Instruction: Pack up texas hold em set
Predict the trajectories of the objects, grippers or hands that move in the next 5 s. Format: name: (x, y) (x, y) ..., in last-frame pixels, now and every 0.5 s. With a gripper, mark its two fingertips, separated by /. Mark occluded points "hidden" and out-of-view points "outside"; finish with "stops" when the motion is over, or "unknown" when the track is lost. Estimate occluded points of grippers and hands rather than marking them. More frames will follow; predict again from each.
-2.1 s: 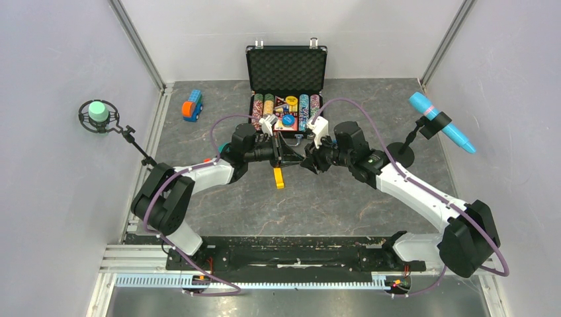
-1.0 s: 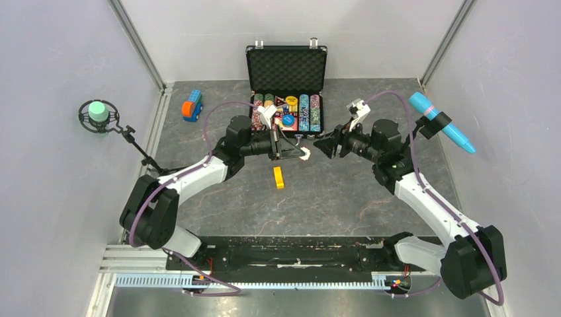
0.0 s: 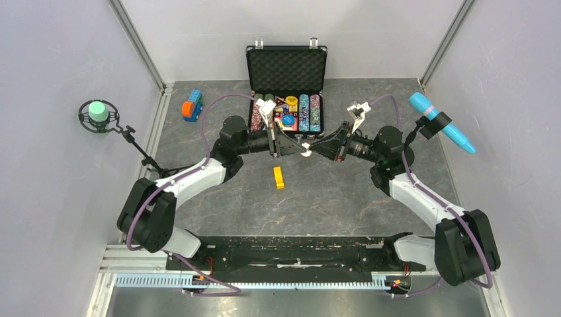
white and red poker chip: (306, 150) (306, 150) (308, 150) (308, 146) (292, 131) (259, 119) (257, 120) (259, 121) (259, 120) (259, 118) (255, 114)
robot's left gripper: (306, 149)/(306, 149) (307, 150)/(307, 150) (305, 150)/(308, 151) (275, 142)/(284, 137) (231, 143)/(249, 138) (210, 154)/(232, 149) stops
robot's right gripper: (310, 147)/(311, 145) (310, 147)/(310, 147) (310, 149)/(310, 149) (317, 141)/(317, 141) (294, 123)/(294, 122) (262, 117)/(263, 117) (261, 118)/(262, 118) (264, 119)/(264, 119) (265, 120)/(265, 120) (263, 116)/(263, 116) (260, 111)/(260, 111)

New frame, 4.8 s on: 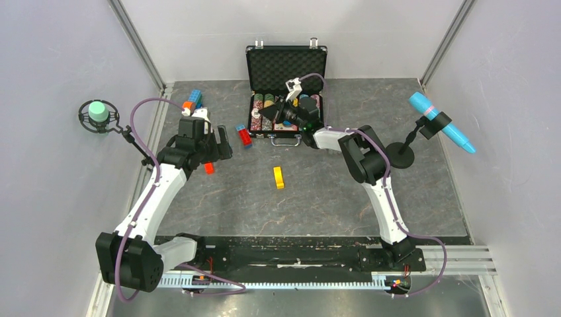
robot's right gripper: (259, 111)/(260, 111) (260, 116)/(260, 115) (254, 118)/(254, 117) (256, 128)/(256, 128) (255, 128)/(255, 127) (253, 127)/(253, 126) (256, 122)/(256, 122) (253, 126)/(253, 126) (256, 125)/(256, 125) (257, 123)/(257, 123) (253, 126)/(253, 125)

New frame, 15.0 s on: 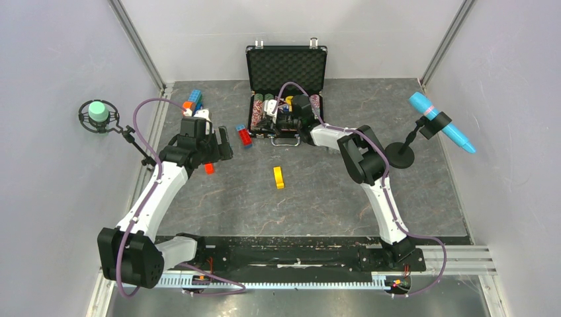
black poker case: (286, 92) (286, 92) (286, 92) (286, 92) (286, 92) (286, 92) (286, 92) (286, 92) (286, 93) (285, 100) (285, 107)
robot's right gripper: (258, 125)/(258, 125) (259, 127)/(259, 124) (260, 129)/(262, 122) (262, 121)/(265, 111) (278, 105)/(289, 92) (319, 47)/(337, 42) (329, 45)/(343, 50) (329, 37)/(339, 43) (318, 46)/(328, 53) (317, 58)/(327, 66) (324, 72)/(342, 77)

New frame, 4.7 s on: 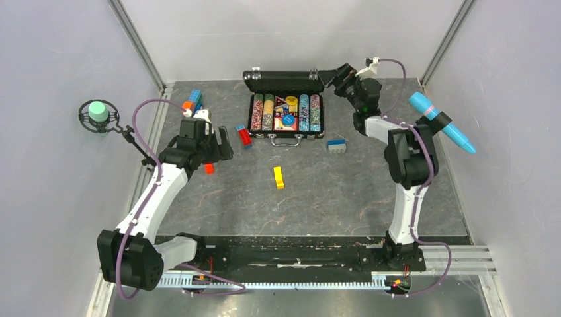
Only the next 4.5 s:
robot's left gripper: (210, 156)/(231, 152) (215, 149)/(235, 144) (245, 124)/(262, 117) (257, 118)/(274, 110) (262, 119)/(278, 112) (264, 123)/(279, 115) (264, 123)/(279, 115) (264, 123)/(278, 115) (263, 134)/(275, 126) (264, 137)/(275, 128)
robot's right gripper: (319, 72)/(332, 78) (329, 78)/(350, 81) (320, 92)/(334, 94) (304, 115)/(308, 124) (302, 121)/(307, 130) (302, 127)/(308, 136) (301, 132)/(310, 140) (304, 137)/(316, 144) (303, 130)/(313, 136) (303, 130)/(313, 136)

